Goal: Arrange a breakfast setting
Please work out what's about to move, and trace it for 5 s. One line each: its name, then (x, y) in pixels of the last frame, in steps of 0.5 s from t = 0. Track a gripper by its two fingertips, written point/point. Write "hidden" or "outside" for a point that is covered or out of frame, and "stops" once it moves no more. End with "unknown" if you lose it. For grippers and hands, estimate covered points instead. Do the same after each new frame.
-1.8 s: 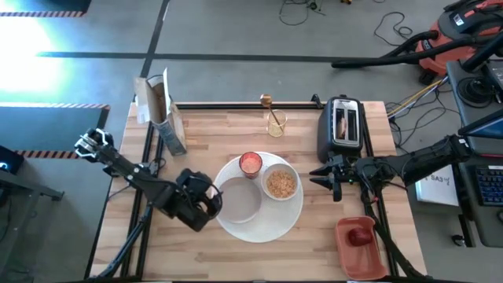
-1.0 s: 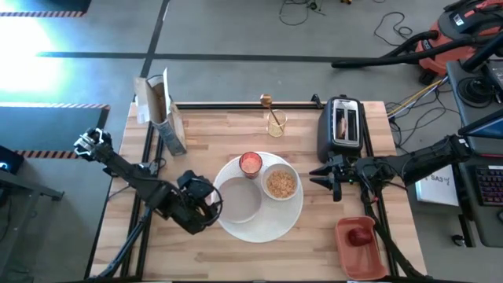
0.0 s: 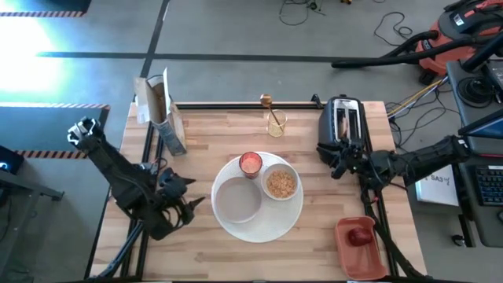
robot's right gripper: (313, 150)/(314, 146) (306, 146)/(308, 141) (341, 132)/(347, 130) (342, 137)/(352, 137) (344, 128)/(354, 127) (340, 123)/(350, 122) (338, 125)/(348, 124) (338, 127)/(346, 126) (338, 127)/(343, 126) stops

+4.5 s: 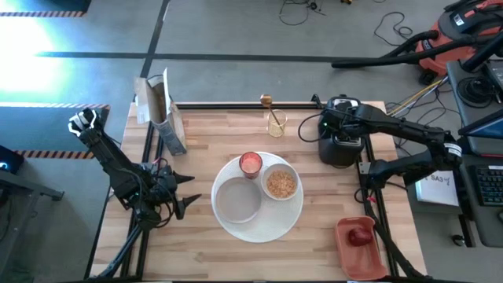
slice of toast: hidden hidden hidden (335, 128) (296, 149) (263, 169) (253, 183) (243, 198) stops
robot's left gripper: (195, 179)/(201, 194) (195, 179)/(201, 194) (195, 179)/(201, 194) (196, 180)/(201, 195) (197, 182)/(203, 197) (198, 186)/(203, 201) (201, 195)/(204, 210) (202, 200)/(205, 217) stops
robot's right gripper: (338, 126)/(342, 126) (338, 124)/(340, 124) (340, 117)/(342, 117) (341, 114)/(342, 114) (299, 126)/(300, 125) (261, 166)/(262, 165) (244, 192)/(245, 191) (240, 198)/(241, 197) stops

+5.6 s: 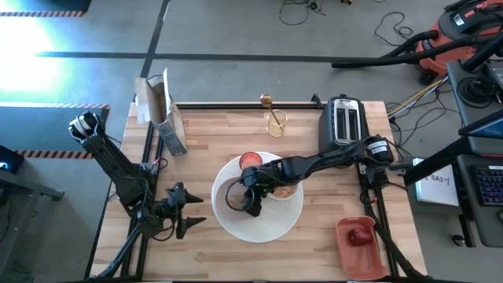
robot's left gripper: (204, 202)/(206, 218) (204, 197)/(207, 213) (202, 189)/(207, 205) (202, 186)/(207, 203) (203, 189)/(207, 207) stops
robot's right gripper: (242, 201)/(245, 194) (271, 183)/(276, 176) (305, 203)/(311, 197) (327, 233)/(336, 221) (360, 247)/(366, 232) (365, 240)/(369, 227) (359, 243)/(363, 232) (359, 243)/(363, 233) (357, 251)/(362, 236) (353, 263)/(358, 249) (352, 264)/(358, 251)

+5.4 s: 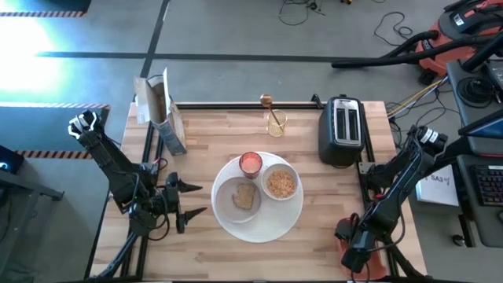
red apple: hidden hidden hidden hidden hidden (356, 237) (336, 226) (312, 217) (294, 213) (277, 210) (270, 209)
robot's right gripper: (354, 266)/(360, 253) (363, 259)/(369, 246) (362, 250)/(367, 236) (360, 248)/(362, 233) (360, 246)/(360, 235) (369, 251)/(369, 240) (339, 229)/(338, 219) (304, 235)/(303, 221) (270, 218)/(274, 208) (268, 215)/(273, 205) (269, 214)/(274, 204)

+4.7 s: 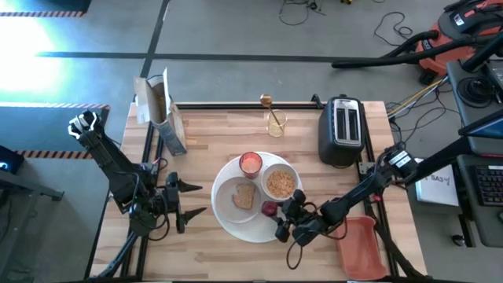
robot's right gripper: (269, 214)/(274, 204) (269, 214)/(275, 204) (270, 217)/(277, 205) (272, 217)/(277, 204) (271, 194)/(278, 182) (271, 159)/(280, 150) (276, 128)/(285, 124) (263, 124)/(272, 118) (265, 117)/(275, 111) (266, 113)/(276, 107) (269, 110)/(276, 106)

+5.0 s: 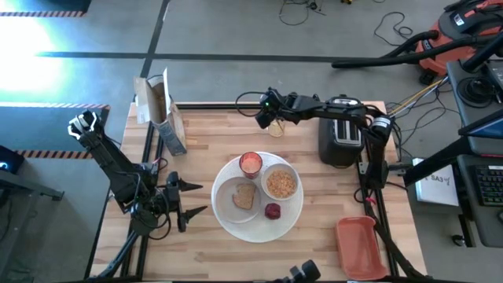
gold spoon: (272, 111) (272, 111) (272, 111) (274, 110) (269, 115) (260, 165) (259, 215) (255, 211) stops
clear yellowish glass: (276, 123) (276, 123) (276, 123) (278, 124) (278, 127) (278, 132) stops
robot's left gripper: (203, 187)/(207, 206) (203, 187)/(207, 206) (204, 185)/(209, 203) (206, 187)/(210, 205) (210, 183)/(214, 201) (231, 215)/(228, 238) (241, 209)/(240, 232) (247, 206)/(244, 229) (248, 207)/(244, 230) (255, 208)/(251, 230) (255, 215)/(254, 223)
robot's right gripper: (269, 110)/(276, 106) (271, 107)/(275, 105) (271, 107)/(274, 106) (271, 107)/(271, 107) (267, 106)/(267, 106) (251, 159)/(251, 159) (253, 220)/(253, 220) (249, 219)/(249, 218) stops

